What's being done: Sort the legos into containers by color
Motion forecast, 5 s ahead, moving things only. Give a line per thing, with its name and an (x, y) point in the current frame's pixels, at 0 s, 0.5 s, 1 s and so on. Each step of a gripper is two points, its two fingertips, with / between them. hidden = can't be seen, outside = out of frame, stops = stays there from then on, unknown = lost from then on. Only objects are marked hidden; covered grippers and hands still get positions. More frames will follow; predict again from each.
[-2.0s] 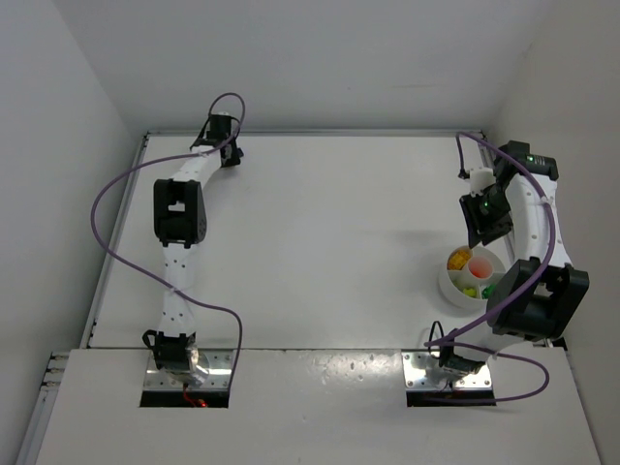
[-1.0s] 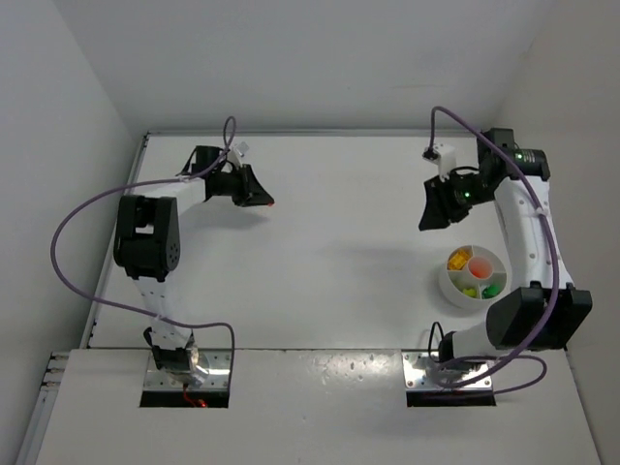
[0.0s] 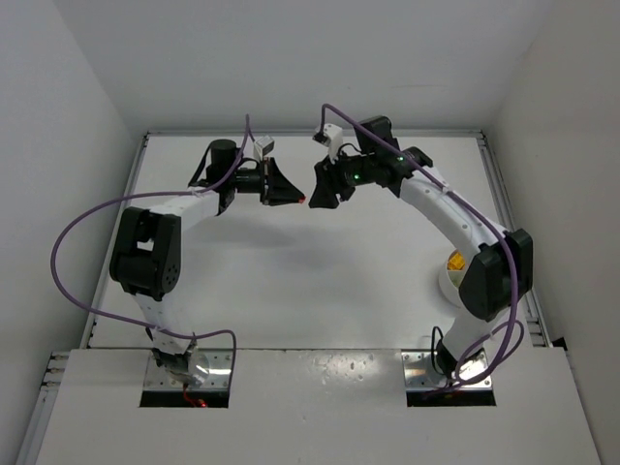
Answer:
robot's left gripper: (303, 198)/(304, 196) (303, 203)/(303, 200) (303, 204)/(303, 202) (303, 205)/(304, 203) (295, 218)/(302, 199) (249, 184)/(267, 177) (209, 166)/(240, 176) (205, 177)/(237, 186) (206, 180)/(238, 187) (212, 149)/(241, 157) (215, 147)/(240, 158)
robot's right gripper: (311, 202)/(319, 193) (307, 202)/(316, 189) (301, 209)/(309, 197) (298, 209)/(304, 201) (305, 206)/(307, 203) (396, 218)/(399, 216) (473, 254)/(477, 253) (481, 268)/(485, 267) (478, 266)/(490, 264) (472, 252)/(484, 250) (468, 248)/(481, 247)

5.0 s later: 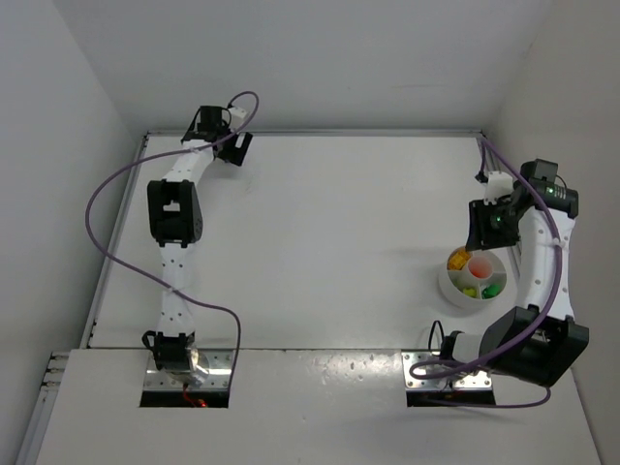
flat purple lego: (234, 154) (234, 154) hidden hidden (273, 203) (344, 203) (368, 210) (377, 217) (390, 219) (482, 221) (514, 237)
robot's left gripper: (216, 147)/(240, 159) (213, 142)/(237, 152) (228, 151)/(248, 161) (238, 164)/(245, 169) (271, 201)/(277, 208) (353, 197)/(358, 205) (364, 208)/(370, 217) (367, 212)/(372, 221) (341, 190)/(360, 213) (294, 168)/(317, 189) (292, 177)/(314, 195)
robot's right gripper: (468, 248)/(481, 247) (467, 248)/(479, 248) (466, 249)/(479, 248) (461, 247)/(473, 246) (413, 232)/(420, 233) (378, 215)/(382, 218) (370, 209)/(376, 212) (368, 209)/(369, 210) (391, 209)/(393, 209) (485, 207)/(488, 206) (524, 233)/(528, 232)

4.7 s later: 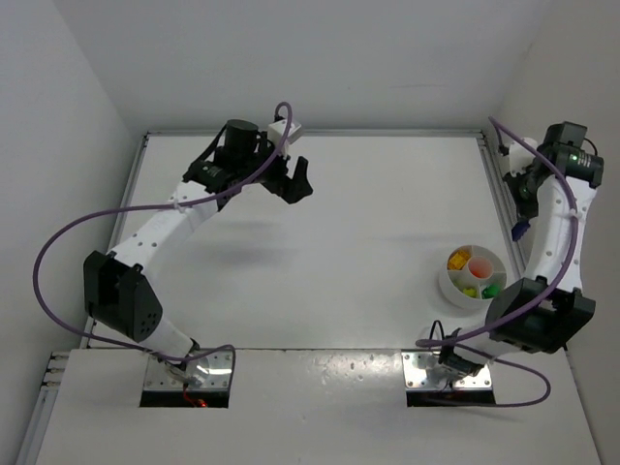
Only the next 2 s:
flat purple lego: (520, 230) (510, 243) (500, 252) (495, 255) hidden
robot's left gripper: (289, 171)/(312, 190) (294, 179)/(315, 197) (292, 180)/(314, 198) (292, 181)/(313, 199) (248, 168)/(272, 175)
robot's right gripper: (522, 218)/(525, 217) (515, 235)/(518, 234) (500, 242)/(503, 241) (491, 248)/(499, 244) (502, 182)/(517, 175)

